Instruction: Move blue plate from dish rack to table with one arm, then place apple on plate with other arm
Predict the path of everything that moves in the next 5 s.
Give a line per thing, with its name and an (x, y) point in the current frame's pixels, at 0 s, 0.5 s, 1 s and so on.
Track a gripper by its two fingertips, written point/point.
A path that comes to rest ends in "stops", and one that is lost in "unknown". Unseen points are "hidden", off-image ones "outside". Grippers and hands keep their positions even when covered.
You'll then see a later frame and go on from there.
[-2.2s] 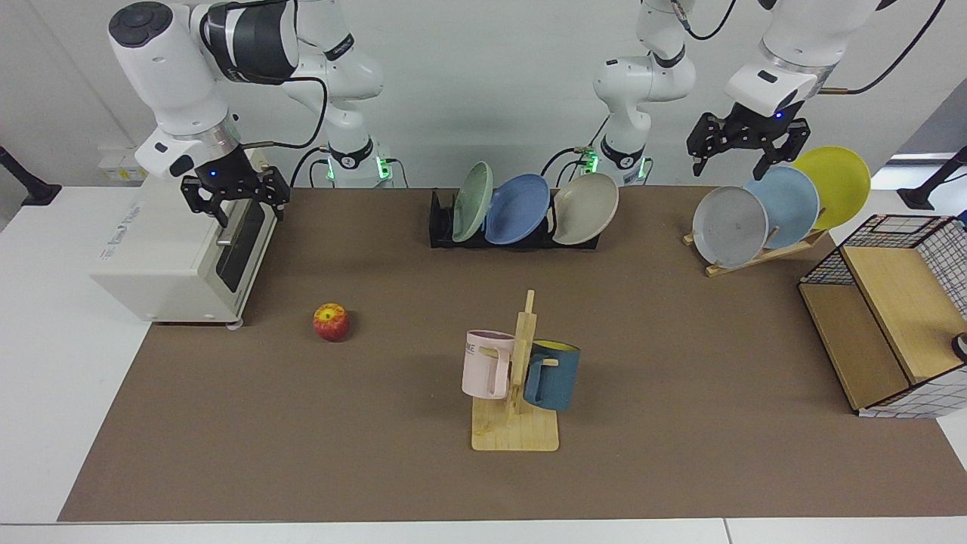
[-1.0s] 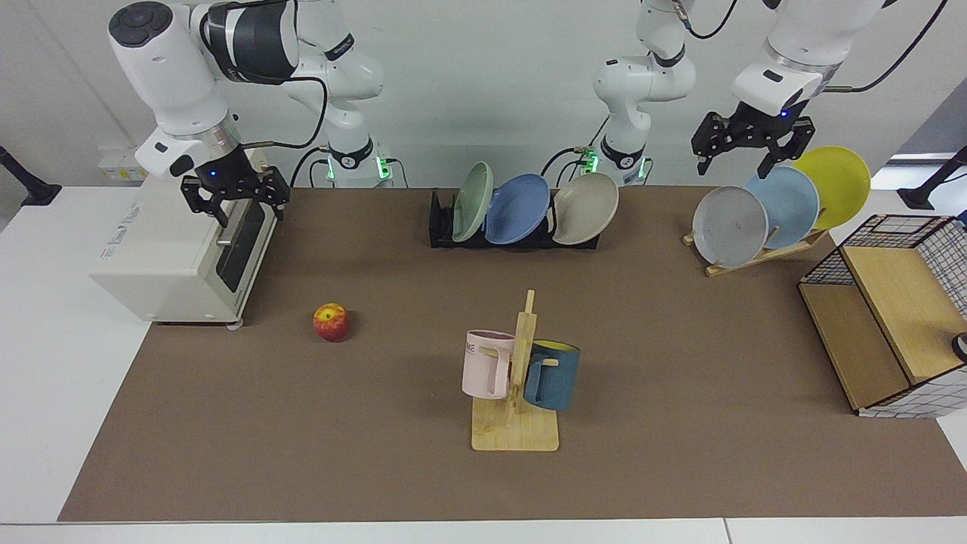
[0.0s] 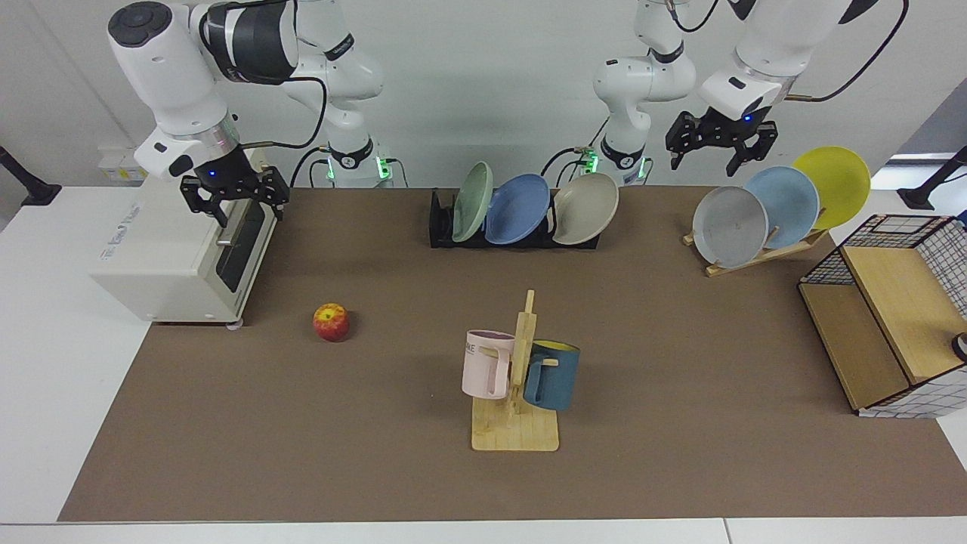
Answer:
blue plate: (517, 209) (517, 209) (517, 209) (516, 209) (516, 210) (532, 203) (558, 229) (553, 275) (536, 298) (526, 298) (522, 299)
robot's left gripper: (676, 167)/(728, 172) (614, 206)/(661, 211) (560, 204)/(600, 214) (523, 203)/(558, 215) (524, 206)/(542, 212) (553, 198)/(558, 200) (587, 225)/(592, 226) (587, 279)/(591, 281) (561, 300)/(564, 302) (552, 301)/(556, 304) (548, 292)/(567, 304)
robot's right gripper: (228, 225)/(280, 219) (226, 225)/(278, 220) (224, 224)/(275, 221) (223, 227)/(275, 224) (234, 248)/(286, 244) (282, 303)/(330, 296) (293, 321)/(339, 313) (308, 326)/(350, 313) (309, 329)/(350, 316) (312, 336)/(351, 321) (313, 338)/(345, 325)

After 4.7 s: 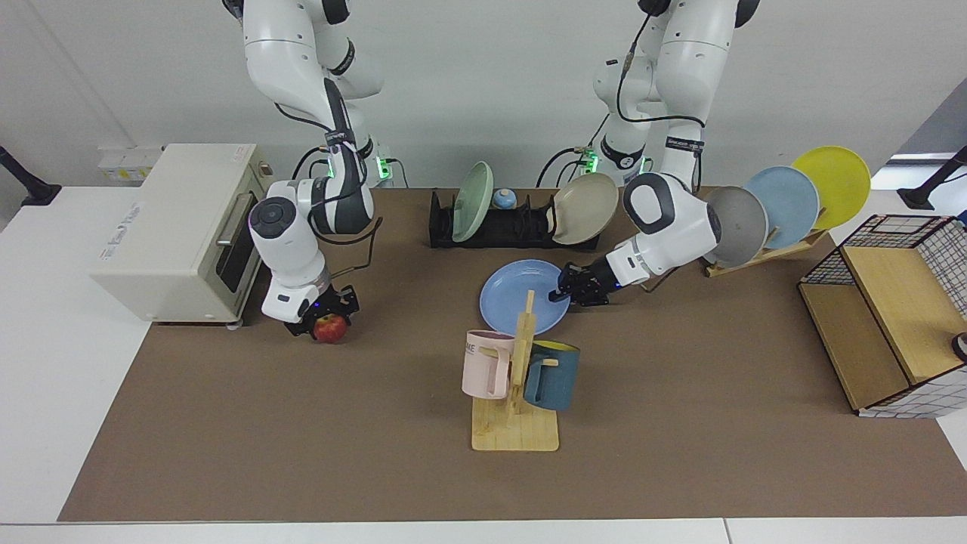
red apple: (329, 323) (338, 316) (443, 282) (494, 270) (522, 273) (523, 288) stops
robot's left gripper: (549, 299)/(556, 305) (554, 288)/(576, 298) (594, 265)/(631, 277) (658, 202)/(707, 210) (674, 178)/(728, 183) (686, 178)/(740, 182) stops
robot's right gripper: (317, 338)/(347, 325) (324, 329)/(358, 318) (428, 295)/(460, 285) (479, 272)/(510, 265) (511, 288)/(540, 278) (510, 301)/(538, 289) (511, 303)/(539, 292) (508, 303)/(538, 291) (502, 300)/(540, 285) (415, 264)/(460, 253) (336, 222)/(384, 212)

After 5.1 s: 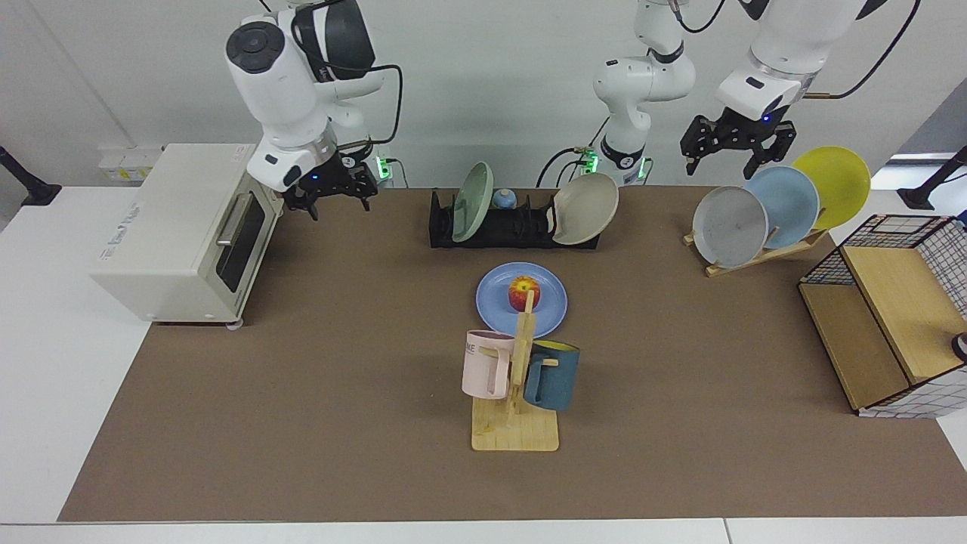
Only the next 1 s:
robot's right gripper: (322, 218)/(370, 209) (252, 218)/(301, 208) (245, 227)/(297, 221)

